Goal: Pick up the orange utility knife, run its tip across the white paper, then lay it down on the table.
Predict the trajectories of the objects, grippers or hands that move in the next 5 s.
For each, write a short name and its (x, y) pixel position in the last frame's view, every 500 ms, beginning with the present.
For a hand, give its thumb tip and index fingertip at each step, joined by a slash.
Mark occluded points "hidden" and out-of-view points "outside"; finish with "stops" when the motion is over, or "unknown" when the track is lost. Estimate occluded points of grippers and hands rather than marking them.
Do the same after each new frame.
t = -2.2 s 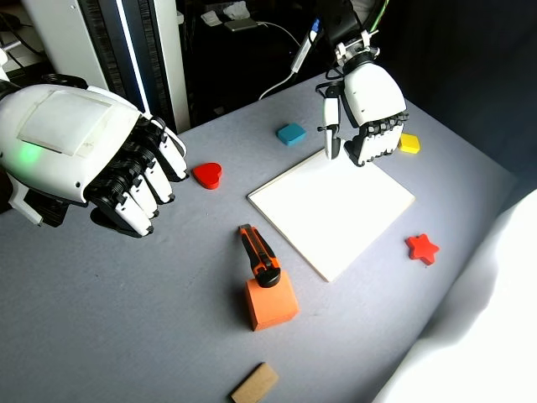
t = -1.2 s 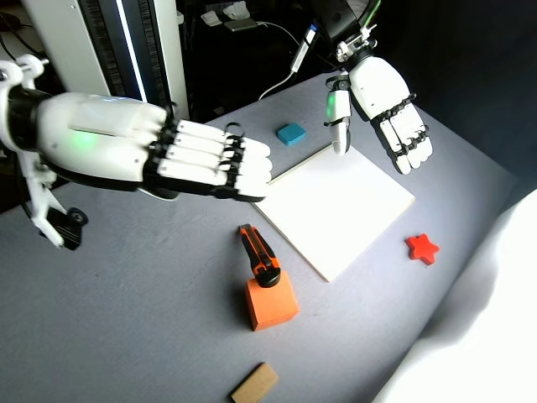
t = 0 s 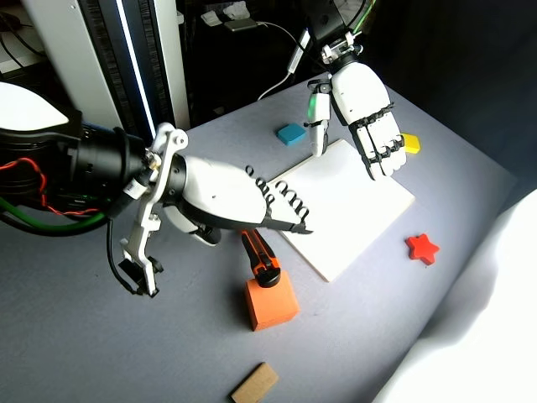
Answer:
orange and black utility knife: (259, 255) (259, 255) (259, 255) (258, 255) (255, 255) (249, 252) (257, 238) (288, 216) (311, 201) (312, 198) (301, 199)
orange cube: (271, 301) (271, 301) (271, 301) (268, 303) (260, 309) (246, 315) (231, 318) stops
left robot hand: (215, 241)/(304, 214) (222, 250)/(305, 227) (230, 258)/(307, 240) (236, 265)/(301, 251) (241, 269)/(285, 258) (245, 275)/(266, 260) (262, 271)/(266, 248) (297, 249)/(294, 228) (320, 229)/(314, 213) (320, 220)/(314, 208) (310, 221)/(305, 208)
right robot hand: (317, 156)/(377, 180) (316, 157)/(375, 181) (314, 158)/(373, 182) (313, 159)/(372, 183) (313, 159)/(372, 183) (313, 159)/(371, 183) (312, 159)/(371, 184) (323, 161)/(382, 183) (348, 164)/(406, 181) (358, 164)/(417, 177) (364, 164)/(422, 176)

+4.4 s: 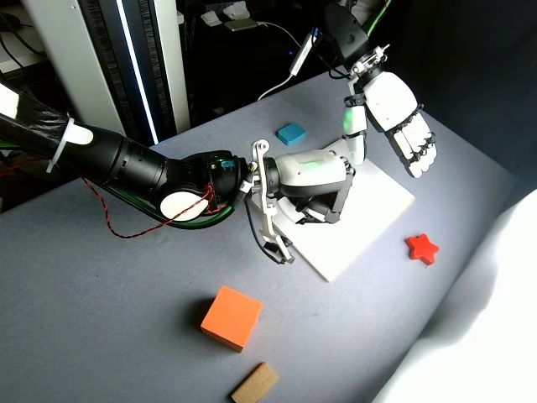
orange and black utility knife: (314, 197) (303, 199) (293, 200) (285, 203) (282, 207) (277, 209) (268, 219) (263, 207) (248, 207) (239, 224) (243, 236)
left robot hand: (322, 220)/(316, 207) (312, 221)/(307, 208) (302, 221)/(297, 209) (294, 225)/(289, 212) (291, 228)/(285, 216) (286, 230)/(281, 217) (276, 242)/(271, 228) (270, 236)/(266, 220) (243, 243)/(251, 218) (221, 250)/(246, 225) (216, 241)/(258, 223)
right robot hand: (357, 164)/(416, 177) (363, 164)/(421, 176) (368, 164)/(427, 175) (371, 164)/(430, 175) (371, 164)/(430, 175) (371, 164)/(430, 175) (371, 164)/(430, 175) (371, 164)/(430, 175) (347, 170)/(405, 190) (320, 173)/(377, 200) (307, 170)/(364, 197)

